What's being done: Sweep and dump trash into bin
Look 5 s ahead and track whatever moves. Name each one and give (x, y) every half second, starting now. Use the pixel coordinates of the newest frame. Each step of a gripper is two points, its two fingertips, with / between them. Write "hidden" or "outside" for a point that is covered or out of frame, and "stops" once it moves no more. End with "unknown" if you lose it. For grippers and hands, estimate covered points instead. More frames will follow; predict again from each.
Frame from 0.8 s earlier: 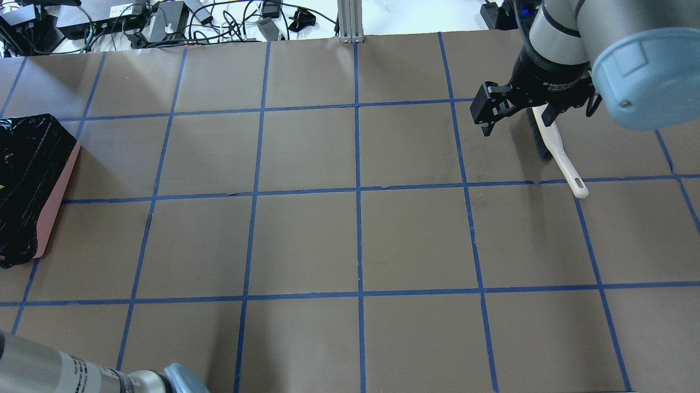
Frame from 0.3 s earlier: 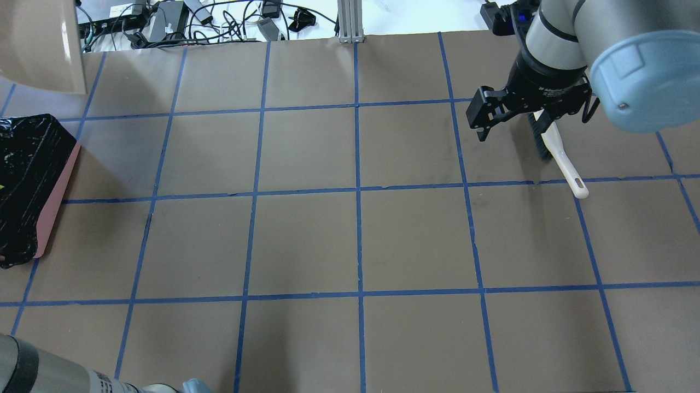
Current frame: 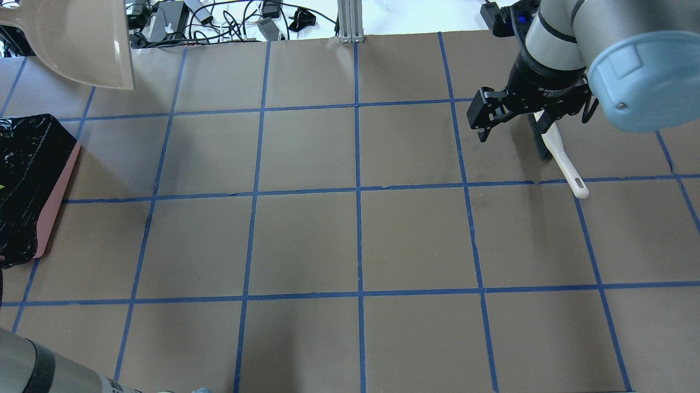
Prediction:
beige plastic dustpan: (70, 34) (148, 63) (179, 94) (203, 122) (208, 134) (212, 134) (219, 141) stops
robot's left gripper: outside (70, 60)/(72, 45) (99, 87)/(103, 75) (131, 116)/(134, 106) (139, 124)/(143, 114) (144, 120)/(148, 110) (151, 130)/(155, 120) (156, 132)/(160, 121) (159, 131)/(162, 121) stops

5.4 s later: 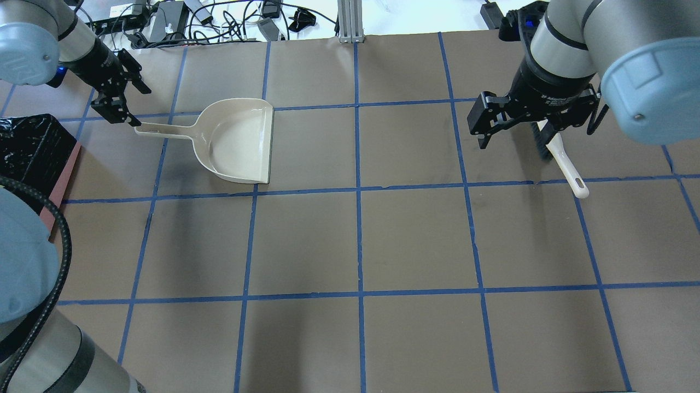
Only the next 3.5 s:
robot's left gripper: (140, 125)/(149, 96) (111, 98)/(124, 62) (78, 68)/(114, 35) (97, 55)/(144, 32) (121, 44)/(173, 28) (190, 64)/(242, 61) (189, 107)/(242, 115) (191, 109)/(245, 114)

